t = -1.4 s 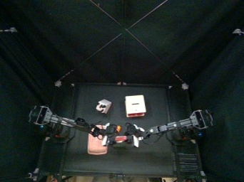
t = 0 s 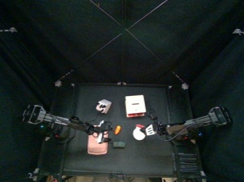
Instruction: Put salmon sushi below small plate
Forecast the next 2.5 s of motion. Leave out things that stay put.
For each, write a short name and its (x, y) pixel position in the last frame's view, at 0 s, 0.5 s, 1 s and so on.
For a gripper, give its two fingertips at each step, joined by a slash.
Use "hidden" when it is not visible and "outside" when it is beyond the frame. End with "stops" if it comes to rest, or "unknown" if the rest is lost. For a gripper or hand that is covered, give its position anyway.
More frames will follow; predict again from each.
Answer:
salmon sushi: (141, 127) (141, 132) (139, 142) (138, 144) stops
robot's right gripper: (140, 129)/(145, 127) (141, 135)/(144, 131) (141, 146)/(142, 139) (138, 149)/(139, 142) stops

